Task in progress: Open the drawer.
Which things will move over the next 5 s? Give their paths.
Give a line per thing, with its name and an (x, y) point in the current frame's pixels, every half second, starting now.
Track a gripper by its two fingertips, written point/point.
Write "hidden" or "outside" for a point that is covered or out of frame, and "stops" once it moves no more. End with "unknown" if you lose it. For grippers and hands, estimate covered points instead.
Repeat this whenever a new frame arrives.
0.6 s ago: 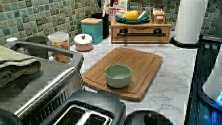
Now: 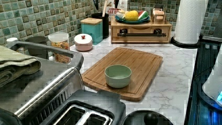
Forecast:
black robot gripper: (97, 9)/(116, 7) (105, 15)/(118, 12) (113, 20)/(119, 17) (122, 22)/(133, 15) (128, 25)/(142, 16) (131, 27)/(147, 21) (135, 33)/(151, 28) (138, 40)/(154, 34) (139, 46)/(156, 41) (142, 47)/(159, 40) (144, 48)/(161, 39)

